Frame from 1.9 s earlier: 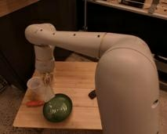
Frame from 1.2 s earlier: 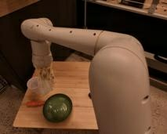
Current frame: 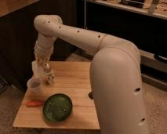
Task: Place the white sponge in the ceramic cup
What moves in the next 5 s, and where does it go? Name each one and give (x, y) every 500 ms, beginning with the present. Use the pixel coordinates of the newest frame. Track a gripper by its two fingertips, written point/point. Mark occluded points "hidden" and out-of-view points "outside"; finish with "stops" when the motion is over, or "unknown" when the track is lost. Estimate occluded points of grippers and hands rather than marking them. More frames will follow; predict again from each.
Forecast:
white sponge: (37, 69) (34, 68) (33, 68) (32, 69) (31, 69) (31, 70) (31, 71) (31, 72) (31, 73) stops
robot's right gripper: (43, 66)/(36, 67) (40, 66)/(34, 66) (37, 66)/(31, 66) (36, 66)/(30, 66) (36, 67)/(31, 67) (37, 69)/(31, 69) (37, 70)/(32, 70) (37, 71)/(31, 71) (37, 71)/(31, 71) stops

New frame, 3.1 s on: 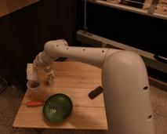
white sponge: (31, 72) (31, 72) (31, 73) (32, 73) (32, 74) (32, 75) (32, 75) (32, 76) (32, 76) stops
robot's right gripper: (37, 70)/(31, 70) (37, 71)/(31, 71) (37, 71)/(31, 71) (36, 72)/(31, 72) (36, 72)/(31, 72) (36, 73)/(31, 73) (36, 73)/(31, 73) (37, 74)/(31, 74) (37, 74)/(31, 75) stops

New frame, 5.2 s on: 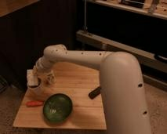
robot's right gripper: (37, 75)/(31, 76) (37, 76)/(31, 77) (37, 77)/(31, 77) (36, 77)/(31, 78) (36, 78)/(31, 78) (36, 78)/(30, 79) (36, 79)/(30, 79) (36, 76)/(31, 76) stops

